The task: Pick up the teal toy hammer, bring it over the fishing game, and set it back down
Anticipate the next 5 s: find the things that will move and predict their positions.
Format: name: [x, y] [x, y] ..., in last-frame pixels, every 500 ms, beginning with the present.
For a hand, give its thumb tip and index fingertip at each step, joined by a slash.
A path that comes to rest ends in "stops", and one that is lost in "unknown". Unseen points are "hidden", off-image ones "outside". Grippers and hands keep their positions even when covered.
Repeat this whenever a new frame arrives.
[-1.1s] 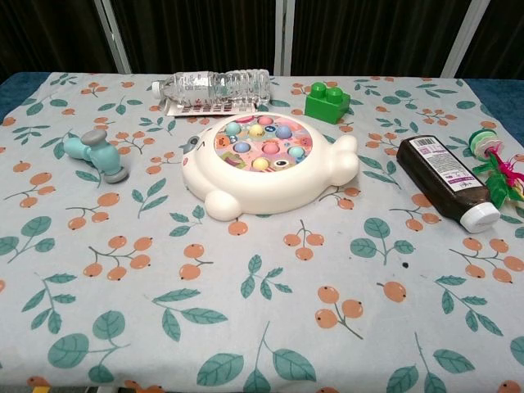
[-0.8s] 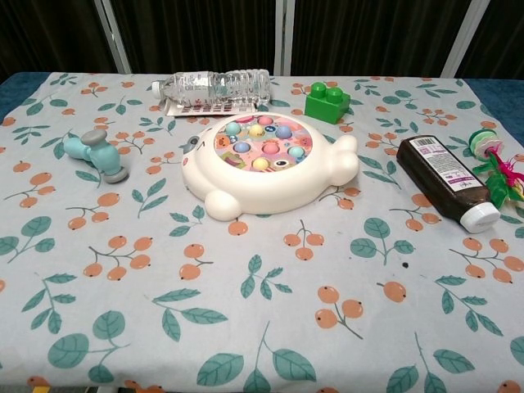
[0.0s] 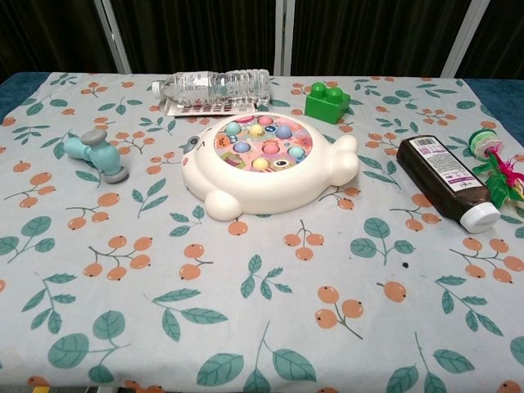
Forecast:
teal toy hammer: [97, 154] [97, 154] [97, 154] [97, 154] [95, 153] [93, 151] [92, 143] [100, 132] [131, 115] [191, 97] [206, 105]
black and silver robot hand: outside [4, 142]/[37, 102] [73, 155]/[99, 128] [90, 162]/[111, 139] [90, 161]/[108, 140] [92, 158]/[105, 141] [92, 150]/[98, 129] [111, 138]/[110, 123] [142, 122]/[139, 106] [203, 102]/[197, 88] [217, 110]/[211, 97]

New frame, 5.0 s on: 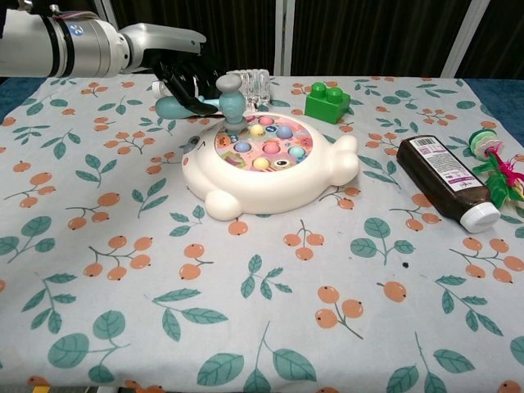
teal toy hammer: [206, 105] [207, 105] [203, 96] [194, 100] [130, 122] [115, 149] [115, 146] [114, 153] [101, 160] [95, 170] [95, 170]
black and silver robot hand: [217, 110]/[211, 97] [219, 110]/[213, 97] [215, 101]/[208, 88] [206, 105]/[200, 92] [141, 128]/[135, 114] [123, 153]/[121, 140] [116, 151]/[128, 137] [108, 156]/[126, 144] [87, 169]/[104, 153] [73, 175]/[92, 151] [31, 144]/[65, 94]

